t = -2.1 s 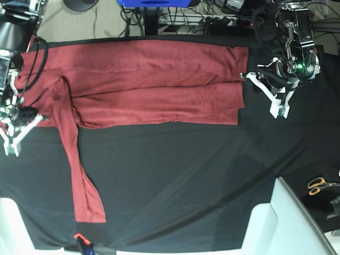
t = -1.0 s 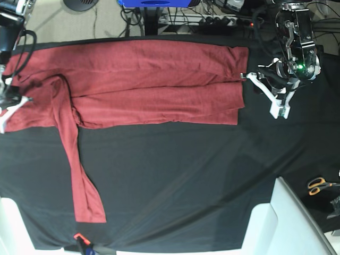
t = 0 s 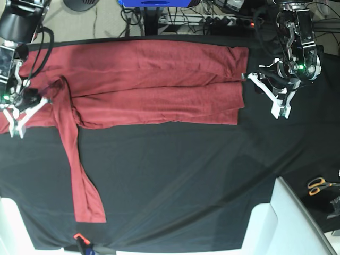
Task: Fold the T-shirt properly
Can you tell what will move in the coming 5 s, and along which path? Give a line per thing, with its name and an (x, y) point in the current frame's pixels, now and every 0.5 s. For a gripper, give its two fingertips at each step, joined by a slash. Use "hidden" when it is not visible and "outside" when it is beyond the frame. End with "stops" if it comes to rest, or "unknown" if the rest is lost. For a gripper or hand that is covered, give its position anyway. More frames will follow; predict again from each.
robot's left gripper: (258, 91)/(258, 91) (259, 91)/(258, 91) (259, 91)/(259, 91) (257, 88)/(257, 88) (258, 87)/(258, 87) (258, 87)/(258, 87) (258, 87)/(258, 87) (259, 89)/(258, 89) (277, 93)/(277, 93) stops
robot's right gripper: (33, 108)/(33, 108) (17, 98)/(17, 98) (6, 108)/(6, 107) (65, 160)/(47, 164) (84, 170)/(65, 171) (82, 168)/(68, 168) (75, 166)/(75, 166) (67, 163)/(67, 163) (71, 139)/(71, 139) (96, 100)/(96, 100) (126, 76)/(126, 76)

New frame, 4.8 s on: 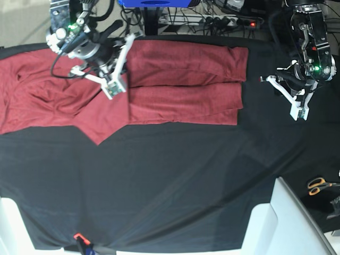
robot's left gripper: (278, 93)/(278, 93) (277, 93)/(277, 93) (297, 66)/(297, 66) (293, 56)/(293, 56) (293, 57)/(293, 57) (293, 61)/(293, 61) (292, 62)/(292, 62) (292, 62)/(292, 62) (292, 62)/(292, 62) (280, 62)/(280, 62) (275, 84)/(253, 82)
robot's right gripper: (126, 74)/(126, 74) (130, 71)/(124, 74) (99, 136)/(86, 140) (105, 139)/(94, 142) (98, 140)/(97, 140) (127, 116)/(126, 116) (184, 95)/(183, 96) (206, 90)/(206, 91) (219, 92)/(219, 93) (226, 99)/(214, 121) (130, 82)/(113, 95)

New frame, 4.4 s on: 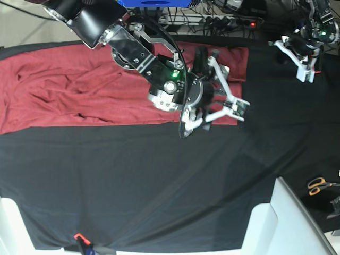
red long-sleeved T-shirt: (117, 85) (117, 85) (117, 85) (117, 85) (118, 85) (150, 85) (141, 85) (132, 86) (126, 86) (125, 86) (122, 86)
robot's left gripper: (282, 62)/(282, 62) (285, 85)/(262, 82) (243, 88)/(223, 88) (225, 88)/(210, 89) (220, 89)/(219, 89) (278, 88)/(277, 88) (231, 84)/(229, 83) (184, 95)/(183, 94) (161, 101)/(160, 100) (157, 101)/(156, 100) (146, 99)/(143, 99)
robot's right gripper: (226, 86)/(217, 109) (139, 92)/(121, 106) (126, 67)/(108, 80) (126, 64)/(109, 77) (126, 62)/(109, 74) (110, 78)/(90, 86) (106, 79)/(86, 87) (106, 79)/(86, 87) (89, 81)/(70, 87) stops

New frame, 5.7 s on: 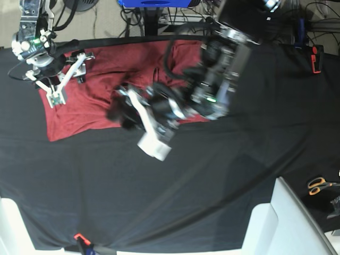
robot's left gripper: (125, 126)/(112, 119) (191, 103)/(191, 103) (177, 93)/(177, 93) (169, 93)/(169, 93) (143, 74)/(143, 73) (142, 76)/(142, 76) (160, 82)/(160, 82) (146, 97)/(146, 97) (137, 112)/(137, 112) (145, 104)/(145, 104) (168, 86)/(168, 86)
robot's right gripper: (84, 85)/(64, 90) (86, 91)/(66, 97) (85, 85)/(65, 90) (85, 85)/(65, 90) (85, 85)/(65, 91) (85, 86)/(65, 92) (85, 87)/(65, 92) (85, 87)/(65, 92) (86, 85)/(67, 90) (87, 86)/(67, 91) (86, 89)/(67, 94)

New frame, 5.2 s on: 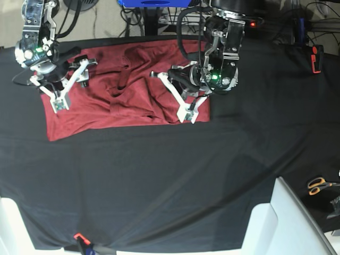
robot's left gripper: (169, 89)/(169, 89) (153, 95)/(153, 95) (140, 101)/(140, 101) (134, 115)/(134, 115) (127, 146)/(127, 146) (265, 99)/(265, 99) (279, 80)/(279, 80) (279, 80)/(279, 80) (277, 74)/(277, 74) stops
robot's right gripper: (86, 89)/(67, 94) (86, 89)/(67, 94) (83, 93)/(64, 98) (83, 93)/(64, 97) (87, 92)/(67, 99) (134, 94)/(134, 94) (167, 83)/(167, 83) (139, 100)/(138, 100) (130, 114)/(130, 114) (125, 128)/(124, 128) (127, 119)/(127, 119)

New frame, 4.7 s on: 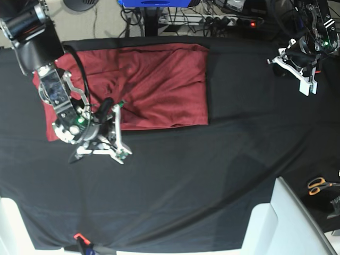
robot's left gripper: (277, 74)/(277, 74) (277, 76)/(277, 76) (278, 56)/(278, 56) (274, 51)/(274, 51) stops
robot's right gripper: (121, 137)/(120, 137) (127, 115)/(127, 115) (101, 125)/(101, 125) (117, 72)/(114, 75) (135, 56)/(119, 69) (132, 58)/(122, 66) (112, 67)/(110, 69) (108, 62)/(106, 63) (107, 61)/(94, 70) (110, 100)/(108, 102) (121, 113)/(121, 113)

